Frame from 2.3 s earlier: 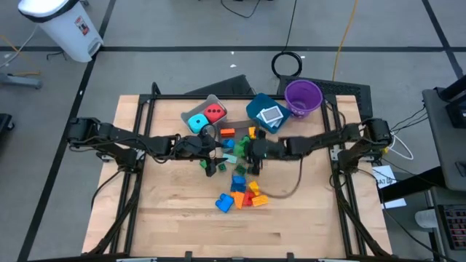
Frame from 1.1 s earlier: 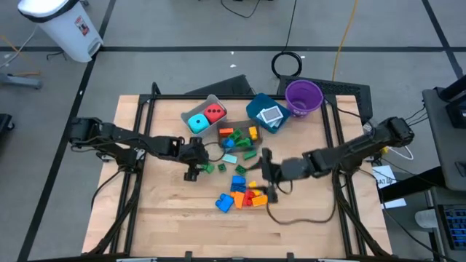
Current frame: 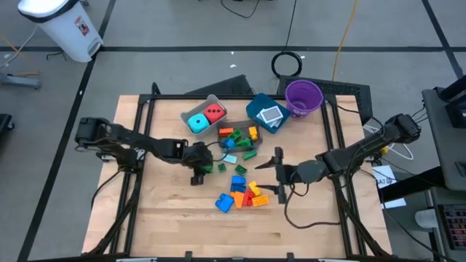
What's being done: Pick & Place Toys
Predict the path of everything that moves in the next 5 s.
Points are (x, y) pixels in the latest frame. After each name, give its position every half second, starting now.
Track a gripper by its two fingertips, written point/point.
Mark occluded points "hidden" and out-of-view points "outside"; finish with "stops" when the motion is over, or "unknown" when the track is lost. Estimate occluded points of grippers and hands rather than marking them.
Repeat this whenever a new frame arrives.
bright green block: (208, 167) (226, 143) (226, 133) (223, 134) stops
pale turquoise brick: (229, 158) (229, 158) (229, 158) (229, 158) (230, 158) (230, 159) (230, 158) (230, 158) (231, 168) (223, 173) (223, 169)
robot's left gripper: (210, 164)/(210, 172) (229, 138)/(231, 146) (229, 127)/(232, 134) (228, 126)/(234, 139) (233, 164)/(231, 179) (231, 159)/(232, 167) (232, 161)/(232, 162) (230, 157)/(230, 158) (228, 172)/(228, 172) (225, 171)/(225, 177) (221, 163)/(222, 180)
robot's right gripper: (256, 184)/(255, 169) (264, 174)/(264, 159) stops

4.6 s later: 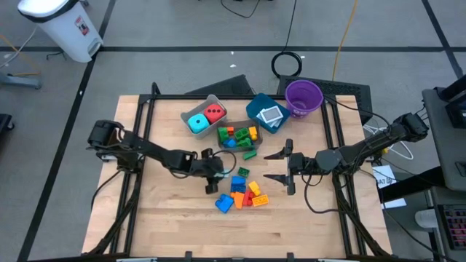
pale turquoise brick: (221, 174) (223, 168) (225, 163) (227, 157) (229, 146) (231, 134) (231, 134) (231, 134) (231, 134) (231, 134) hidden
robot's left gripper: (223, 169)/(224, 178) (221, 164)/(222, 180) (221, 171)/(222, 178) (226, 155)/(227, 162) (231, 132)/(233, 138) (228, 129)/(233, 139) (204, 155)/(209, 165) (202, 162)/(209, 171) (203, 163)/(208, 170) (222, 158)/(225, 163) (238, 131)/(241, 137)

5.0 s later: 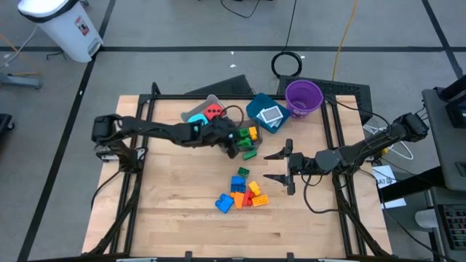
long green brick: (250, 155) (250, 155) (250, 155) (250, 155) (250, 155) (250, 155) (250, 159) (250, 164) stops
robot's left gripper: (238, 131)/(241, 137) (236, 131)/(242, 141) (233, 137)/(237, 148) (228, 142)/(230, 156) (222, 137)/(226, 151) (222, 142)/(225, 156) (222, 143)/(225, 157) (222, 143)/(225, 157) (224, 145)/(227, 159) stops
robot's right gripper: (264, 173)/(264, 159) (264, 173)/(264, 159) (261, 172)/(262, 158) (248, 172)/(250, 162) (247, 161)/(247, 160) (248, 153)/(248, 153) (250, 155)/(250, 155) (249, 164)/(249, 164) (252, 171)/(252, 161) (252, 169)/(253, 158) (253, 168)/(253, 163)

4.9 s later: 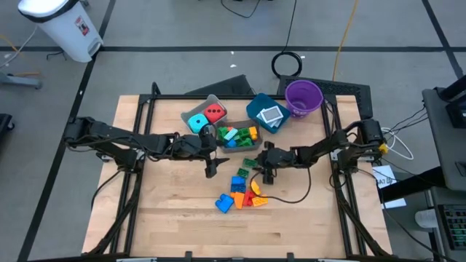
long green brick: (250, 163) (248, 164) (245, 151) (243, 136) (242, 130) stops
yellow-orange rectangular brick: (260, 200) (260, 200) (260, 200) (260, 200) (260, 200) (260, 200) (260, 200) (259, 197) (254, 171) (249, 144) (249, 139)
robot's right gripper: (253, 168)/(253, 161) (251, 168)/(251, 163) (251, 145)/(253, 140) (250, 144)/(255, 136) (247, 150)/(251, 141) (246, 198)/(244, 185) (262, 209)/(261, 196) (261, 205)/(260, 196) (257, 203)/(256, 198) (247, 150)/(249, 146) (250, 137)/(253, 133)

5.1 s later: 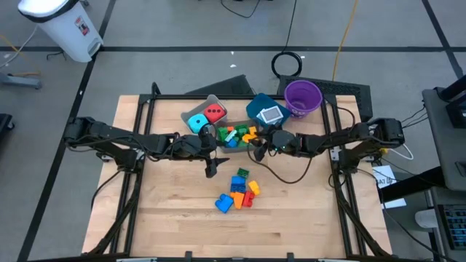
yellow stepped block: (254, 188) (254, 188) (254, 188) (254, 183) (254, 177) (254, 177) (255, 176) (252, 175) (247, 168) (242, 147) (242, 141)
robot's right gripper: (249, 138)/(254, 132) (243, 153)/(245, 145) (248, 193)/(247, 184) (258, 189)/(258, 189) (256, 175)/(256, 174) (253, 181)/(255, 170) (251, 185)/(252, 172) (255, 178)/(255, 172) (245, 168)/(246, 163) (242, 149)/(244, 144) (238, 143)/(241, 139)

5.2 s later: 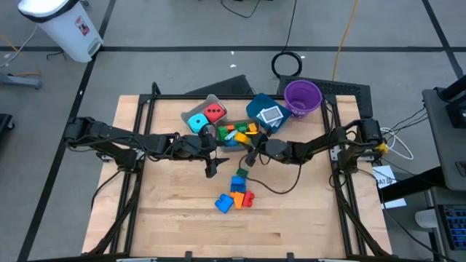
dark green square brick: (242, 172) (242, 172) (242, 172) (244, 172) (250, 172) (253, 171) (255, 167) stops
dark blue rectangular brick: (238, 188) (238, 188) (238, 188) (240, 188) (245, 187) stops
robot's right gripper: (240, 141)/(244, 135) (234, 157)/(237, 145) (239, 189)/(239, 177) (245, 184)/(246, 175) (256, 181)/(257, 172) (255, 179)/(256, 170) (255, 172)/(257, 164) (252, 170)/(253, 164) (251, 168)/(251, 166) (250, 172)/(251, 161) (253, 174)/(255, 162)

